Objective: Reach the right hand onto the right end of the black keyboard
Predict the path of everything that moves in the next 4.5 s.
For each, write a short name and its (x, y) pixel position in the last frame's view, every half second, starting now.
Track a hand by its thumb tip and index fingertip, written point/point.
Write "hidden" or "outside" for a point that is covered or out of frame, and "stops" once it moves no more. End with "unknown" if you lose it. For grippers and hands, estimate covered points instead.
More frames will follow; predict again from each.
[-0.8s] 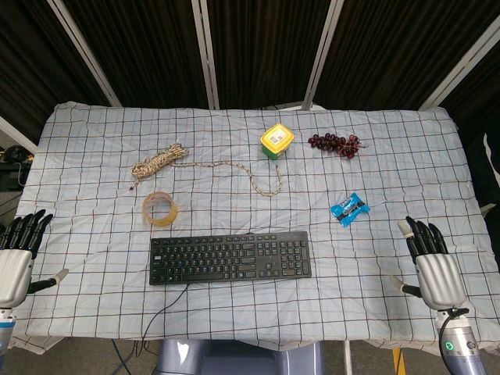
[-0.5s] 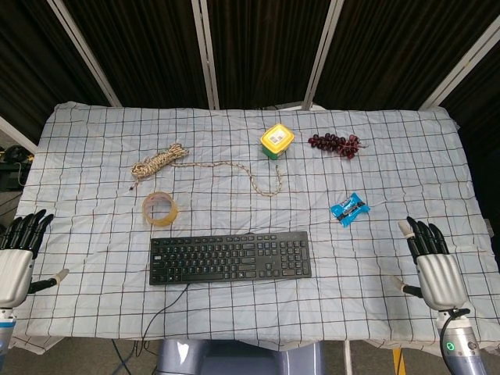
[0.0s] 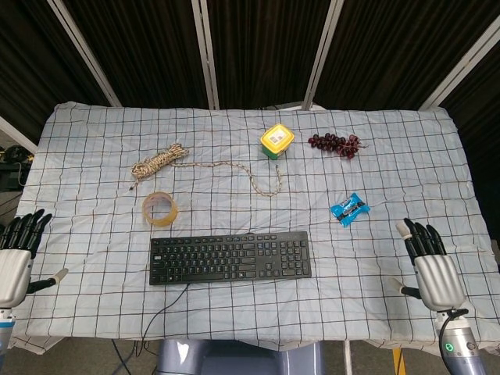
right hand: (392, 280)/(399, 224) (387, 283)/(391, 227) (358, 275)/(354, 231) (325, 268)/(314, 236) (308, 268)/(299, 241) (306, 267)/(297, 243) (305, 267)/(297, 243) (305, 266)/(297, 243) (305, 262)/(298, 238) (329, 267)/(320, 227)

